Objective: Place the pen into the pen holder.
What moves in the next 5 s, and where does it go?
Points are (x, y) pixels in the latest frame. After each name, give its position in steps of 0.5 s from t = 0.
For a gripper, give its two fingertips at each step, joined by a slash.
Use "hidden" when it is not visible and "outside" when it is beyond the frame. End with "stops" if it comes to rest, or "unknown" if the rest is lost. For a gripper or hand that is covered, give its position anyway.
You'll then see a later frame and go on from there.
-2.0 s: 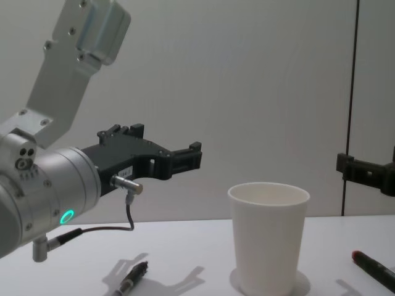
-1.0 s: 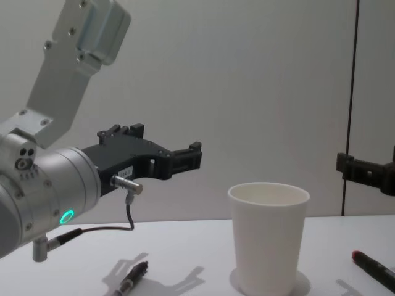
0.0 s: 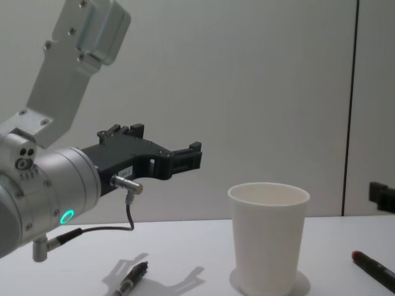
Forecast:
black marker with red ends: (389, 279) (389, 279) (389, 279) (389, 279) (389, 279) (389, 279) (388, 277) (383, 267) (378, 257) (369, 213) (351, 151)
right gripper: (373, 191)/(394, 184) (384, 208)/(394, 201) (380, 225)/(394, 218) (363, 246)/(394, 238) (354, 268)/(394, 258) (351, 275)/(394, 267) (356, 272)/(390, 266) (358, 261)/(382, 256) (360, 249)/(374, 246) (350, 200)/(362, 196) (327, 134)/(341, 129)

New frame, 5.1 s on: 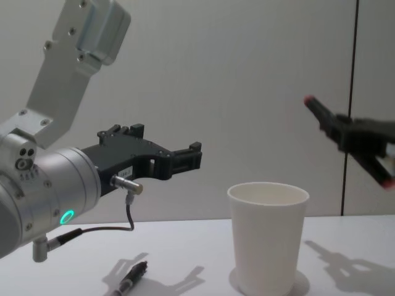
black marker with red ends: (349, 142) (311, 87) (278, 78) (259, 97) (255, 115) (257, 125) (251, 145) (248, 210) (272, 224) stops
right gripper: (324, 125)/(338, 120) (289, 70)/(303, 65) (257, 61)/(270, 56) (238, 79)/(250, 74) (232, 97)/(245, 92) (234, 108)/(246, 102) (228, 112)/(242, 107) (218, 111)/(242, 107) (216, 109)/(251, 105) (244, 97)/(282, 96) (283, 92)/(325, 94)

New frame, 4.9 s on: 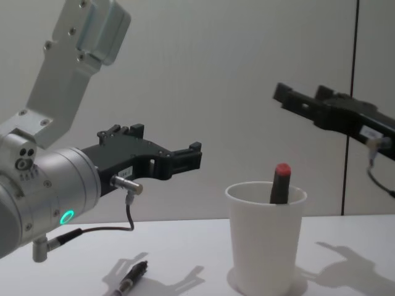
left gripper: (139, 129)/(197, 148) (139, 129)/(197, 148) (139, 129)/(197, 148) (139, 129)/(197, 148) (139, 129)/(197, 148) (136, 133)/(194, 150) (109, 144)/(169, 161) (85, 162)/(148, 178) (89, 193)/(151, 210) (93, 224)/(155, 243) (96, 250)/(158, 271)
right gripper: (278, 91)/(319, 93) (302, 97)/(346, 99) (319, 127)/(370, 125) (337, 157)/(393, 150) (340, 161)/(394, 154) stops

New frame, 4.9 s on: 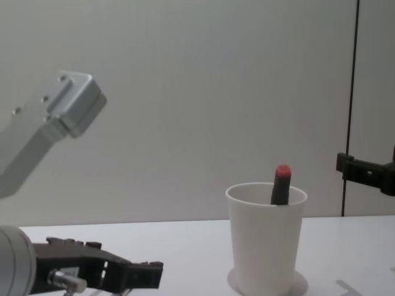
black ballpoint pen: (125, 287) (125, 287) (125, 287) (125, 287) (125, 287) (125, 287) (125, 287) (125, 287) (127, 287) (133, 289) (137, 287)
left gripper: (96, 249)/(157, 269) (98, 257)/(160, 277) (97, 264)/(160, 283) (98, 271)/(162, 288) (100, 275)/(163, 291) (102, 279)/(165, 291) (103, 282)/(167, 293) (104, 285)/(167, 294) (117, 287)/(156, 294) (129, 288)/(148, 292) (136, 284)/(143, 287)

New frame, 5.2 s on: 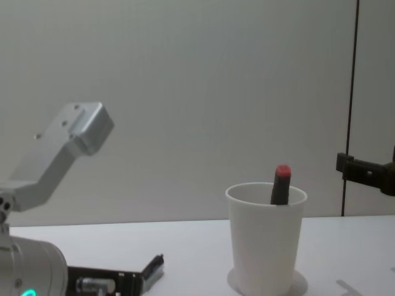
black ballpoint pen: (136, 283) (116, 223) (96, 164) (106, 107) (151, 87) (194, 91) (228, 103) (238, 104) (236, 101) stops
left gripper: (136, 279)/(142, 282) (117, 217)/(124, 218) (99, 154)/(105, 154) (108, 98)/(115, 97) (152, 80)/(159, 77) (195, 84)/(201, 81) (229, 96)/(235, 93) (240, 98)/(246, 95) (238, 94)/(244, 92) stops
right gripper: (340, 161)/(394, 154) (340, 161)/(394, 154) (340, 161)/(394, 154) (340, 161)/(394, 154) (340, 161)/(394, 154) (340, 161)/(394, 154) (340, 161)/(394, 154) (340, 161)/(394, 154) (340, 161)/(394, 154) (336, 151)/(390, 148) (332, 122)/(380, 131)

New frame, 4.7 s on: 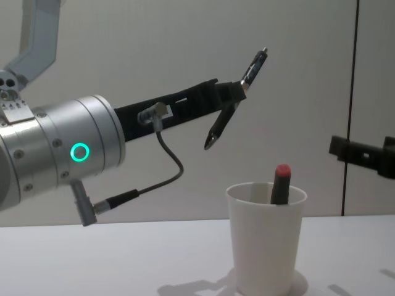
left gripper: (238, 92)/(244, 90) (238, 92)/(244, 89) (238, 92)/(244, 89) (238, 92)/(244, 89) (238, 92)/(244, 89) (238, 92)/(244, 89) (238, 92)/(244, 89) (238, 92)/(244, 89) (238, 92)/(244, 89) (237, 92)/(244, 90) (230, 93)/(253, 88)
right gripper: (333, 145)/(387, 144) (331, 107)/(376, 122) (322, 69)/(354, 103) (304, 44)/(327, 92) (276, 41)/(296, 94) (254, 51)/(275, 102) (233, 53)/(255, 103) (230, 58)/(249, 97) (226, 64)/(243, 90) (223, 69)/(237, 84) (225, 71)/(235, 82)

